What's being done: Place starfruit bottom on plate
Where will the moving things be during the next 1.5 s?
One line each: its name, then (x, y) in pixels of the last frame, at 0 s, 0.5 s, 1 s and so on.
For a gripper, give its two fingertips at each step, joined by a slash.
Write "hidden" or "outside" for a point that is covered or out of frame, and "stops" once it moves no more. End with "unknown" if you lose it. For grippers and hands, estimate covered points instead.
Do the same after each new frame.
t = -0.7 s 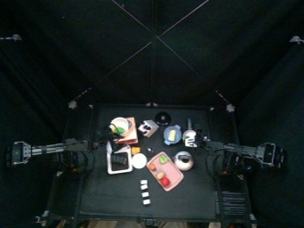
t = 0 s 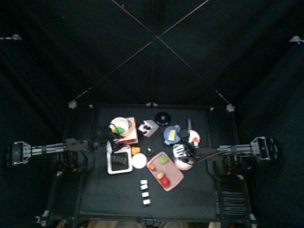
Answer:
robot's right gripper: (174, 151)/(180, 148) (168, 168)/(175, 164) (167, 169)/(173, 166) (165, 171)/(172, 166)

